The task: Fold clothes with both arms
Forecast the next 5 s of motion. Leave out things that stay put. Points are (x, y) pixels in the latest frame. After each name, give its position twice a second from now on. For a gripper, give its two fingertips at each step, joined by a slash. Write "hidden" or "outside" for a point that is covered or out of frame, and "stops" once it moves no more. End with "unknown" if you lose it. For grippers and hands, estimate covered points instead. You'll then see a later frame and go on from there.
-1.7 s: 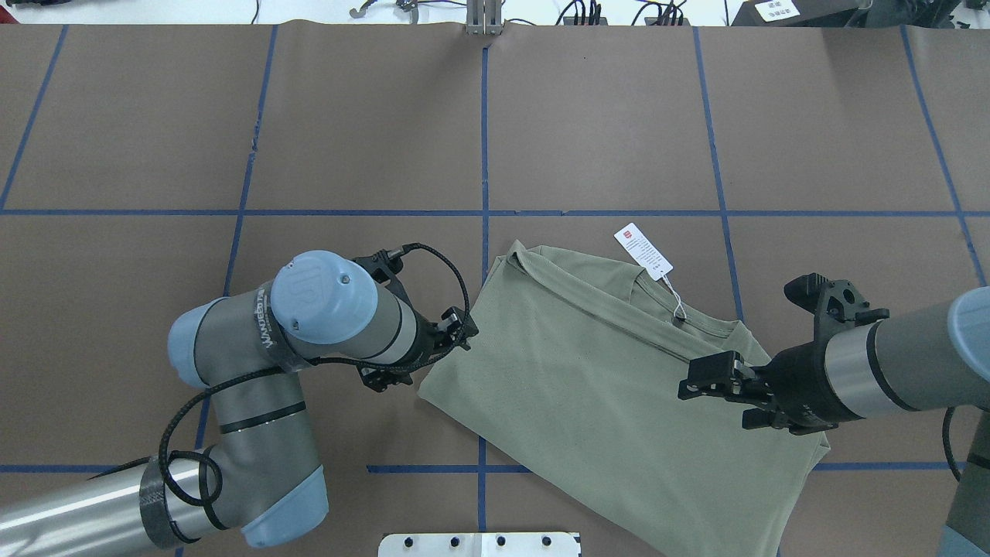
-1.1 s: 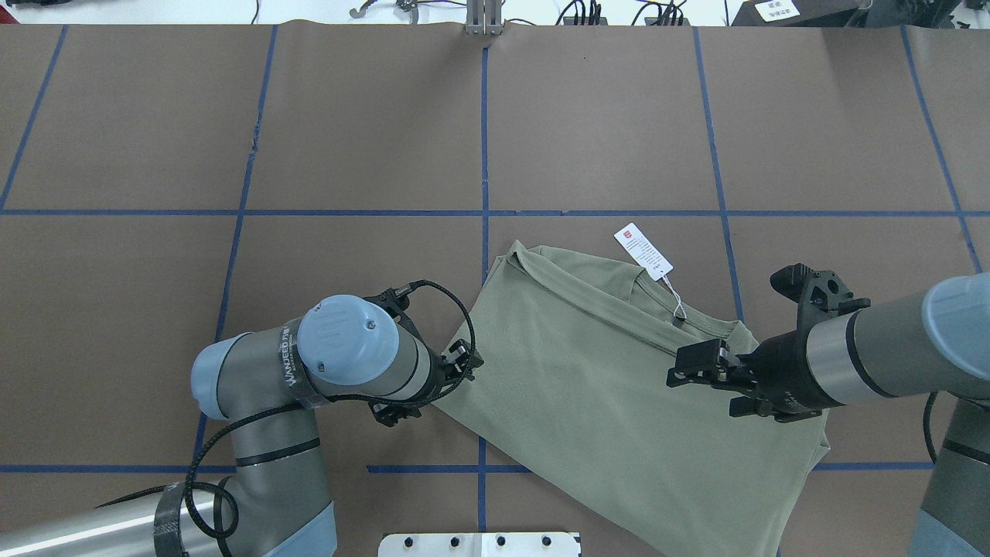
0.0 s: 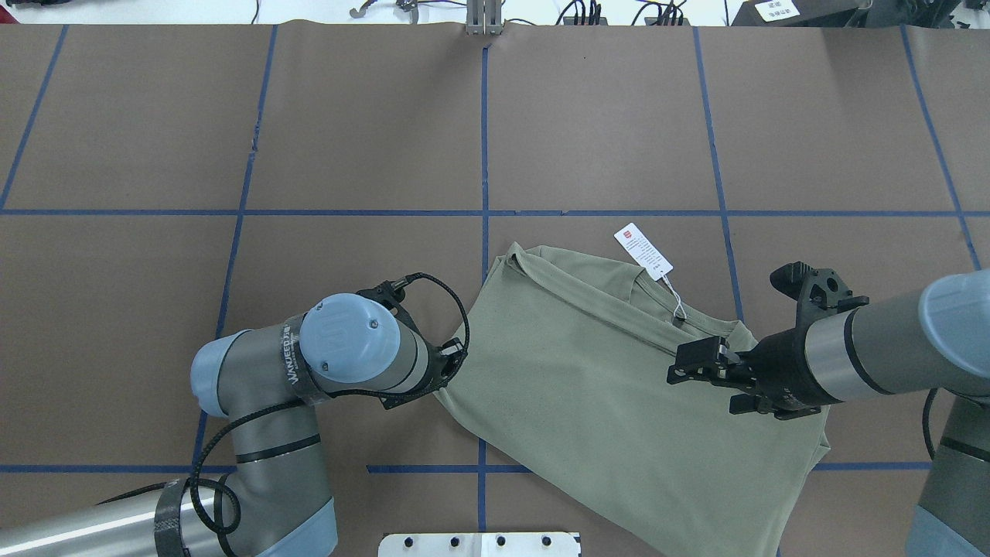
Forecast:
olive green shirt with tag: (634, 399) (588, 365) (544, 331) (528, 300) (512, 268) (509, 261) stops
robot's left gripper: (437, 382)/(443, 379) (408, 312)/(410, 311) (372, 228)/(374, 228) (377, 156)/(379, 155) (418, 115)/(420, 114) (419, 105)/(426, 103) (360, 108)/(408, 101) (330, 132)/(382, 125) (330, 133)/(388, 125) (329, 140)/(387, 132) (332, 141)/(390, 133)
robot's right gripper: (670, 376)/(727, 403) (673, 364)/(730, 392) (668, 347)/(723, 375) (658, 337)/(712, 365) (658, 335)/(712, 363) (652, 332)/(706, 359) (640, 327)/(699, 339) (580, 323)/(640, 320) (573, 354)/(629, 341) (580, 356)/(634, 341) (603, 349)/(657, 334)

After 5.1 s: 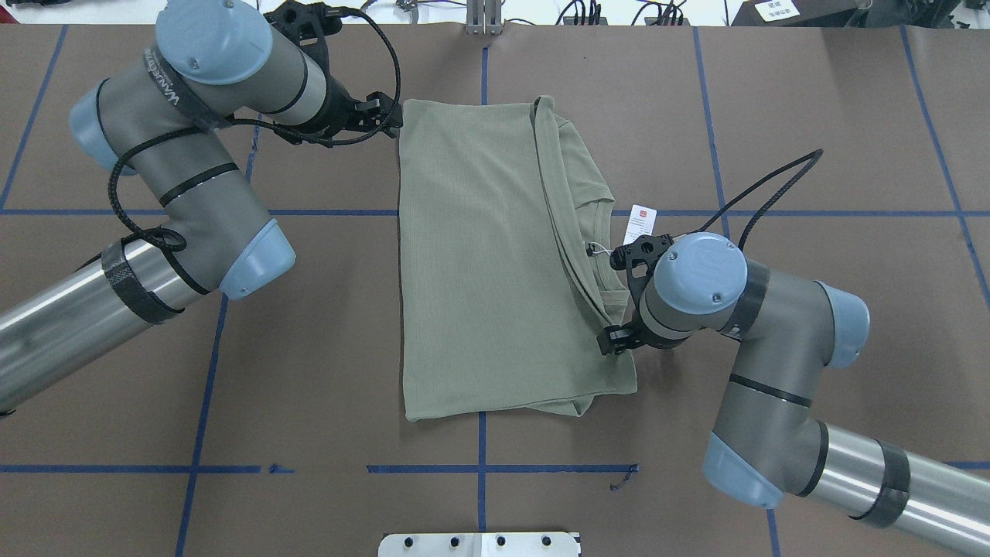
robot's left gripper: (333, 141)/(392, 133) (338, 142)/(396, 133) (342, 137)/(401, 129) (351, 125)/(412, 116) (355, 121)/(416, 113) (354, 126)/(416, 118) (353, 128)/(414, 119) (348, 129)/(409, 121) stops
robot's right gripper: (617, 348)/(671, 333) (652, 333)/(708, 319) (585, 289)/(640, 276) (575, 277)/(627, 262) (572, 258)/(623, 243) (588, 248)/(638, 232) (601, 237)/(651, 220) (594, 219)/(644, 202) (557, 189)/(607, 172) stops

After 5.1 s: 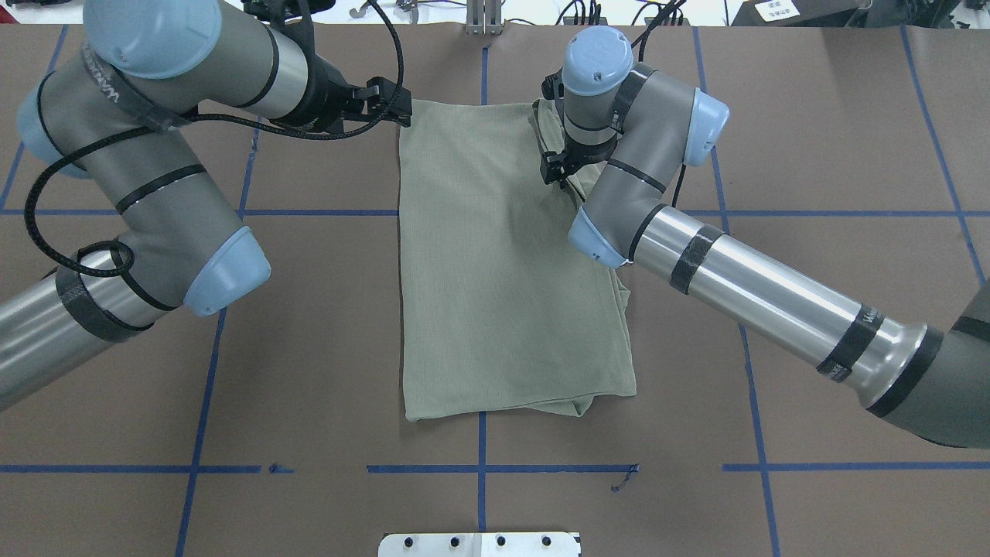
robot's left gripper: (345, 128)/(406, 120) (346, 129)/(406, 120) (344, 131)/(405, 122) (339, 188)/(397, 173) (378, 293)/(432, 266) (403, 379)/(454, 345) (405, 419)/(454, 383) (403, 416)/(447, 383) (398, 408)/(434, 381) (400, 409)/(431, 386) (403, 409)/(431, 389)
robot's right gripper: (563, 183)/(610, 166) (588, 167)/(635, 149) (592, 157)/(640, 139) (601, 167)/(651, 151) (646, 202)/(703, 192) (662, 233)/(722, 228) (658, 245)/(717, 240) stops

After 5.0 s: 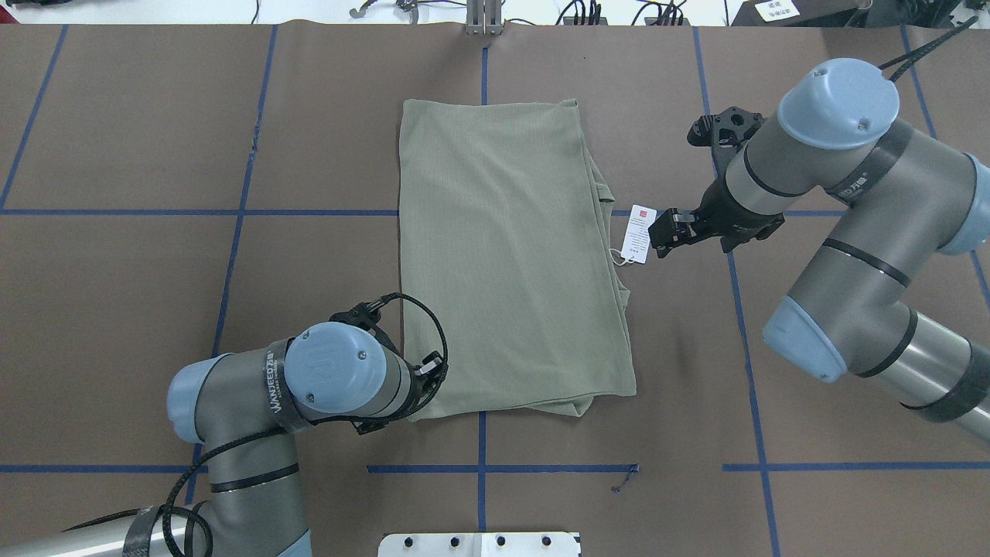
robot's left gripper: (403, 409)/(431, 389) (421, 400)/(422, 400) stops
robot's right gripper: (660, 252)/(719, 247) (660, 252)/(719, 247) (638, 274)/(699, 275) (596, 338)/(656, 359) (584, 378)/(639, 409) (584, 391)/(638, 422) (582, 390)/(635, 421) (575, 389)/(627, 420) (576, 393)/(624, 421) (591, 406)/(605, 415) (589, 402)/(591, 404)

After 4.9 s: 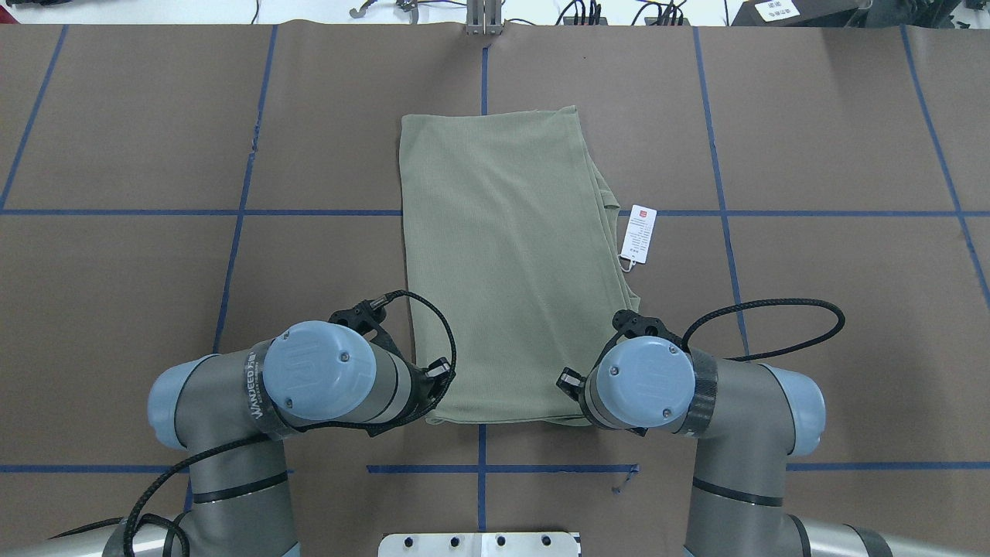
olive green shirt with tag: (512, 272) (506, 288) (499, 300) (492, 304) (485, 309) (483, 298) (482, 281) stops
robot's left gripper: (429, 403)/(430, 402) (424, 405)/(425, 405) (405, 470)/(406, 469) (395, 507)/(396, 506) (384, 411)/(386, 411) (388, 323)/(389, 322) (380, 244)/(381, 244) (333, 182)/(357, 171) (286, 164)/(340, 146) (173, 134)/(233, 129) outside/(42, 117)
robot's right gripper: (592, 405)/(595, 406) (582, 401)/(585, 402) (569, 426)/(571, 428) (557, 456)/(560, 458) (554, 371)/(556, 373) (533, 278)/(535, 280) (523, 220)/(525, 222) (539, 179)/(558, 193) (562, 134)/(609, 164) (727, 106)/(782, 121) (916, 132)/(977, 128)

